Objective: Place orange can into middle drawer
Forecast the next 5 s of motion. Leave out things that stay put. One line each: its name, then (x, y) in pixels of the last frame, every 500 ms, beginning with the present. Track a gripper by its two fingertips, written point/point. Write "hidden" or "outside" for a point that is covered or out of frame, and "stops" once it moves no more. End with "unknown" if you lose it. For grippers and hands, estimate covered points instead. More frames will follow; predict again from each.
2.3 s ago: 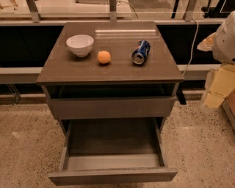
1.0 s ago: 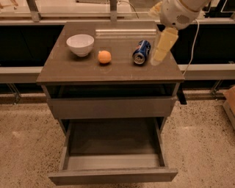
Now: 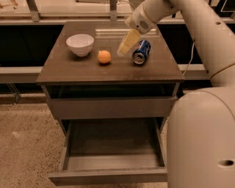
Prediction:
orange fruit: (104, 57) (104, 57) (104, 57) (104, 57) (105, 55) (107, 53) (113, 44) (121, 41) (129, 37) (132, 41) (125, 58)
robot gripper: (120, 54)/(126, 22) (113, 59)/(119, 29) (105, 64)/(112, 35) (101, 66)/(105, 43) (100, 65)/(104, 47) (103, 61)/(105, 47) (109, 53)/(113, 38) (116, 49)/(121, 34) (123, 46)/(129, 31) (125, 50)/(131, 34) (117, 66)/(122, 51)

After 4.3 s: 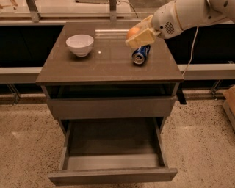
orange fruit: (134, 35) (127, 52) (120, 69) (115, 80) (115, 80) (114, 82) (112, 86) (113, 94) (119, 111) (127, 122) (129, 125)
robot gripper: (127, 44)/(134, 28) (120, 60)/(125, 46) (112, 77)/(116, 63) (108, 87)/(111, 74) (108, 87)/(111, 74) (106, 90)/(110, 76) (105, 95)/(107, 78) (105, 103)/(106, 86) (111, 118)/(113, 104) (119, 128)/(122, 115) (121, 131)/(124, 119)

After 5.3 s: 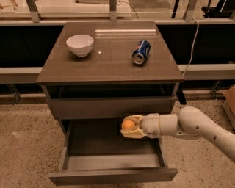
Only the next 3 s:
orange fruit: (129, 126) (125, 135) (124, 146) (122, 149) (120, 150) stops
robot gripper: (121, 132)/(124, 119) (119, 141)/(121, 128) (118, 152)/(120, 140) (117, 156)/(118, 144) (115, 156)/(116, 145) stops

